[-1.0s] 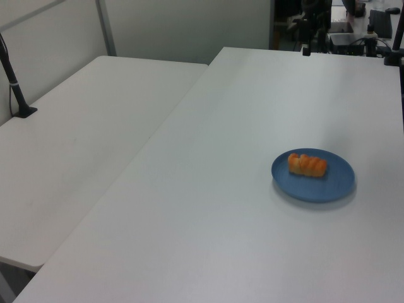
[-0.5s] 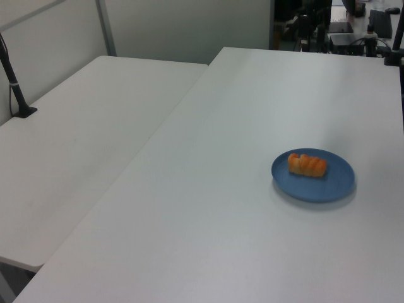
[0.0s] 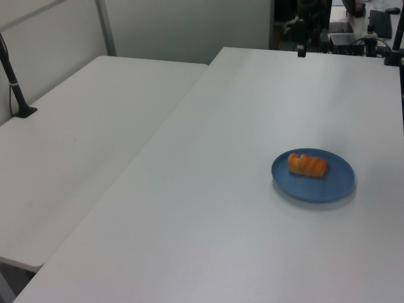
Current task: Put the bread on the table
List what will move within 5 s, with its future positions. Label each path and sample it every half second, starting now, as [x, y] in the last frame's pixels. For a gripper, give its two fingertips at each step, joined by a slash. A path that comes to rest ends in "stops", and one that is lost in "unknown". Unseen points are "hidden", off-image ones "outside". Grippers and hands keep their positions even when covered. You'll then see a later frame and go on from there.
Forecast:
orange bread roll: [307, 165] [307, 165] [307, 165] [307, 165] [307, 165] [307, 165] [307, 166] [305, 156] [311, 120] [317, 71] [317, 46]
gripper: [314, 46]/[302, 56] [303, 64]/[294, 76] [305, 85]/[297, 98] [305, 120]/[299, 137] [308, 141]/[302, 160] [306, 152]/[300, 172] [305, 164]/[303, 170] [302, 156]/[301, 159] [307, 122]/[306, 125] [313, 72]/[312, 74] [315, 46]/[314, 47]

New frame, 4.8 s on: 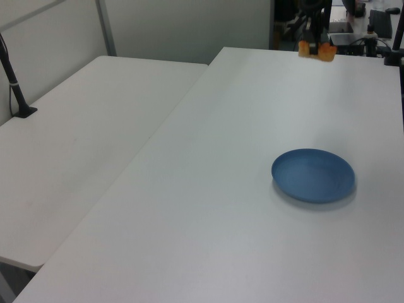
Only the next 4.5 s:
orange bread roll: [318, 51] [316, 36] [320, 54] [324, 73] [327, 90] [326, 94] stops
gripper: [314, 53]/[313, 54] [313, 37]/[312, 39] [319, 45]/[318, 47] [323, 75]/[322, 77] [325, 88]/[323, 95] [325, 88]/[319, 102] [324, 79]/[318, 92] [322, 54]/[312, 65] [314, 39]/[304, 50] [320, 26]/[310, 36]

